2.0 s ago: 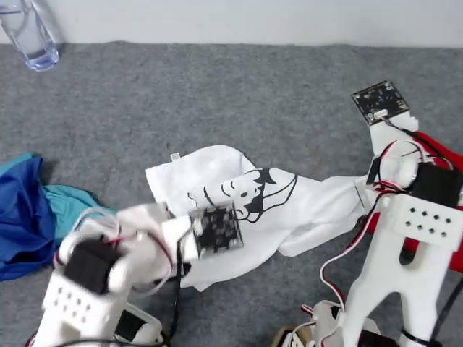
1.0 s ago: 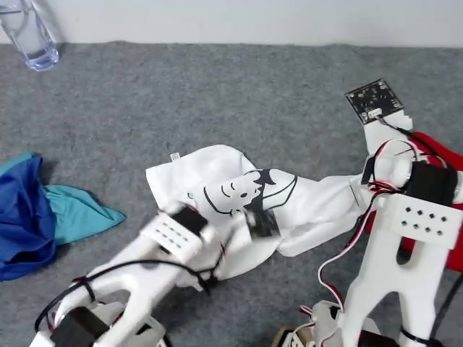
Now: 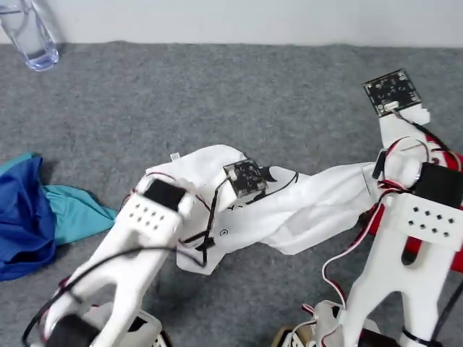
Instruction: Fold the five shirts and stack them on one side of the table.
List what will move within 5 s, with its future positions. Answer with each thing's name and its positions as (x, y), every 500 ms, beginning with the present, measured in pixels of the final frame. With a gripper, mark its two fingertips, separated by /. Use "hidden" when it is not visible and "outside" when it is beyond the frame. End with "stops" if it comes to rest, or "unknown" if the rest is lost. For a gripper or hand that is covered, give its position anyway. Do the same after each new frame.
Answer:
white printed T-shirt: (247, 202) (246, 204) (246, 203) (248, 202) (253, 201) (258, 200) (240, 173) (246, 184) (261, 207) (275, 230) (287, 228)
left gripper: (183, 217)/(203, 242) (193, 250)/(216, 284) (193, 252)/(217, 287) (191, 246)/(213, 268) (181, 229)/(196, 244) (170, 212)/(179, 220) (98, 145)/(107, 147) (111, 159)/(122, 165) (149, 197)/(163, 209) (187, 235)/(203, 252) (220, 225)/(243, 257)
right gripper: (370, 177)/(380, 174) (358, 184)/(368, 181) (358, 184)/(368, 181) (359, 183)/(369, 180) (362, 180)/(372, 177) (365, 177)/(375, 174) (383, 143)/(394, 141) (384, 149)/(395, 146) (380, 167)/(392, 164) (376, 184)/(388, 181) (378, 181)/(390, 178)

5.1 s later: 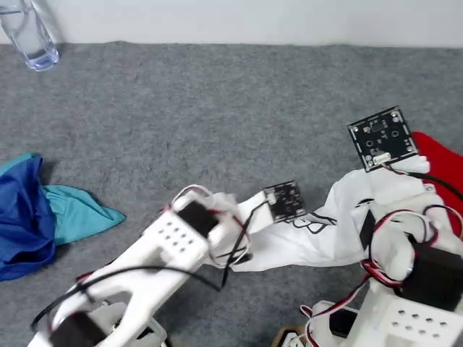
white printed T-shirt: (289, 228) (289, 228) (291, 227) (291, 226) (276, 207) (262, 190) (252, 194) (249, 228) (247, 210) (245, 192) (242, 177)
left gripper: (226, 224)/(250, 257) (242, 228)/(263, 253) (252, 237)/(260, 246) (244, 226)/(252, 233) (174, 176)/(185, 180) (100, 132)/(113, 136) (22, 124)/(39, 136) (11, 161)/(28, 173) (58, 143)/(72, 151) (104, 124)/(115, 129) (123, 106)/(132, 110)
right gripper: (378, 181)/(389, 178) (378, 181)/(389, 178) (378, 181)/(389, 178) (378, 181)/(389, 178) (401, 163)/(414, 160) (428, 148)/(439, 146) (462, 166)/(462, 164) (452, 224)/(456, 224) (413, 171)/(420, 170) (374, 118)/(384, 115) (348, 84)/(359, 81)

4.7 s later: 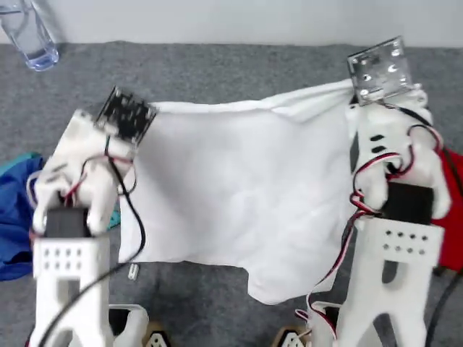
white printed T-shirt: (244, 184) (240, 173) (237, 161) (234, 154) (233, 164) (232, 173) (231, 182) (233, 189) (236, 196) stops
left gripper: (123, 117)/(132, 121) (122, 99)/(132, 103) (121, 81)/(131, 85) (122, 69)/(131, 72) (127, 79)/(136, 83) (132, 90)/(140, 94) (137, 104)/(145, 109) (135, 146)/(143, 152) (125, 189)/(136, 196) (114, 183)/(132, 195) (103, 178)/(127, 194)
right gripper: (358, 96)/(370, 93) (341, 76)/(352, 73) (324, 56)/(335, 52) (312, 47)/(322, 44) (322, 86)/(332, 82) (331, 124)/(342, 121) (335, 153)/(346, 149) (328, 182)/(339, 178) (321, 215)/(334, 210) (319, 219)/(338, 211) (318, 223)/(341, 213)

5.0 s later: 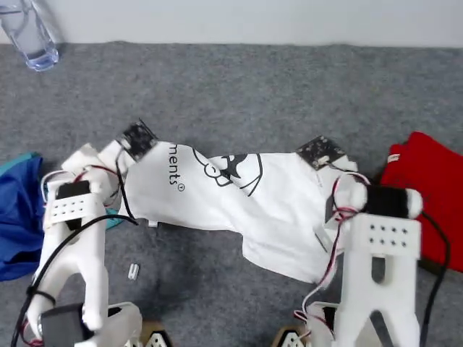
white printed T-shirt: (236, 200) (236, 200) (236, 200) (237, 197) (246, 193) (248, 192) stops
left gripper: (103, 178)/(127, 194) (111, 157)/(140, 171) (128, 145)/(160, 154) (146, 152)/(163, 155) (131, 143)/(143, 146) (120, 140)/(131, 145) (128, 158)/(139, 163) (146, 187)/(158, 192) (130, 200)/(142, 205) (141, 197)/(152, 202) (151, 194)/(162, 200)
right gripper: (318, 223)/(341, 213) (310, 180)/(335, 172) (288, 159)/(314, 153) (285, 159)/(300, 156) (305, 156)/(316, 155) (297, 156)/(308, 154) (290, 172)/(301, 169) (288, 199)/(299, 196) (289, 217)/(300, 214) (298, 211)/(309, 209) (307, 205)/(319, 204)

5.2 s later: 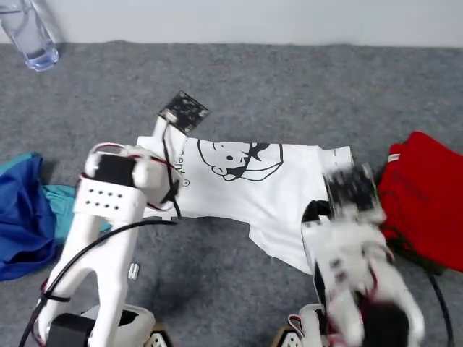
left gripper: (156, 192)/(166, 199) (216, 213)/(226, 220) (295, 253)/(305, 263) (286, 261)/(292, 274) (293, 258)/(299, 273) (296, 260)/(300, 270) (295, 250)/(302, 265) (297, 245)/(305, 262) (306, 237)/(311, 246) (303, 211)/(309, 220) (299, 189)/(310, 202)
right gripper: (311, 202)/(323, 202) (340, 213)/(349, 213) (336, 253)/(347, 251) stops

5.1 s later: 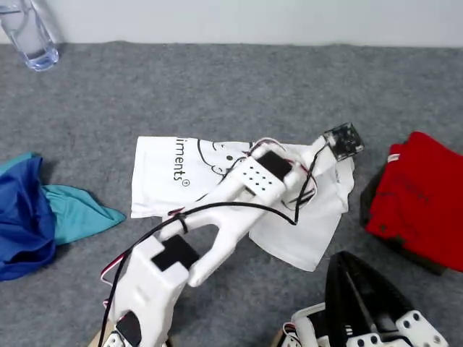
left gripper: (299, 185)/(310, 198) (315, 213)/(320, 227) (305, 195)/(310, 205) (304, 191)/(310, 200) (304, 187)/(310, 196) (301, 181)/(307, 191) (295, 174)/(302, 183) (305, 175)/(312, 185) (309, 175)/(316, 184) (302, 168)/(309, 178) (294, 162)/(302, 171)

